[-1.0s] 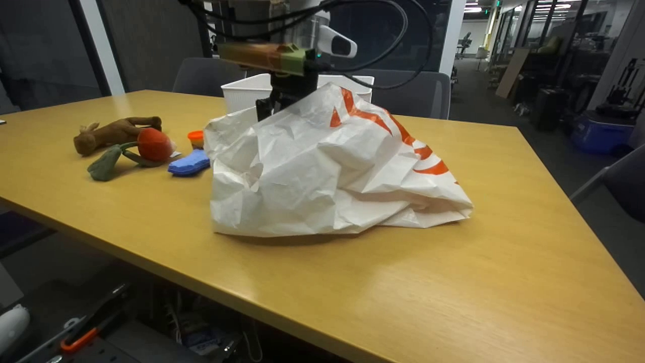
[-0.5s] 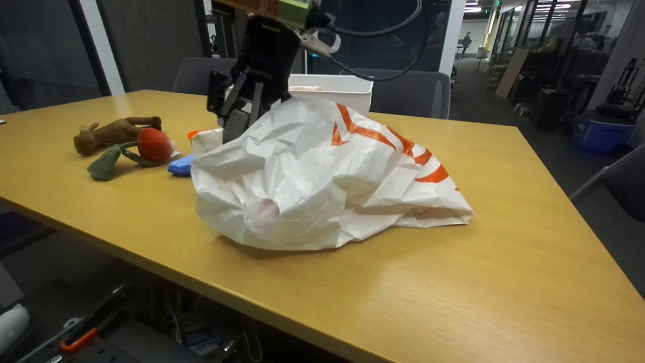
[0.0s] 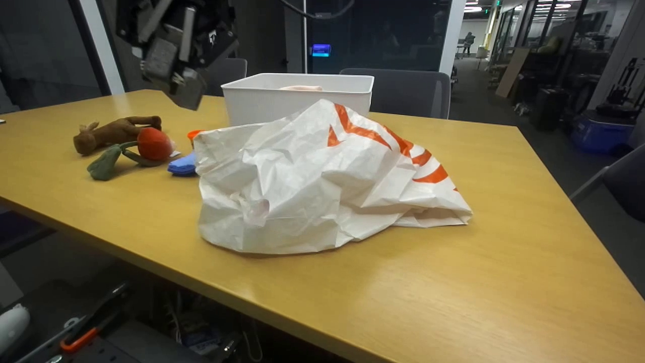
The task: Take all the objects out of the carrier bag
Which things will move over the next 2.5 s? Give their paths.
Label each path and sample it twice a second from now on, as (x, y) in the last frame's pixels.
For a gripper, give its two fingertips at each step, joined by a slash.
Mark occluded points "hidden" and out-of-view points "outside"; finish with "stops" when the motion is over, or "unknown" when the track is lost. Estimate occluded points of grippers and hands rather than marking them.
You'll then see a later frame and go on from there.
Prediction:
dark grey block: (175, 77) (89, 43) (162, 60) (210, 123) hidden hidden
gripper: (172, 95)/(147, 87) (92, 58)/(68, 55) (177, 73)/(163, 76) (230, 118)/(212, 123) (234, 114)/(196, 123) (225, 86)/(179, 93)

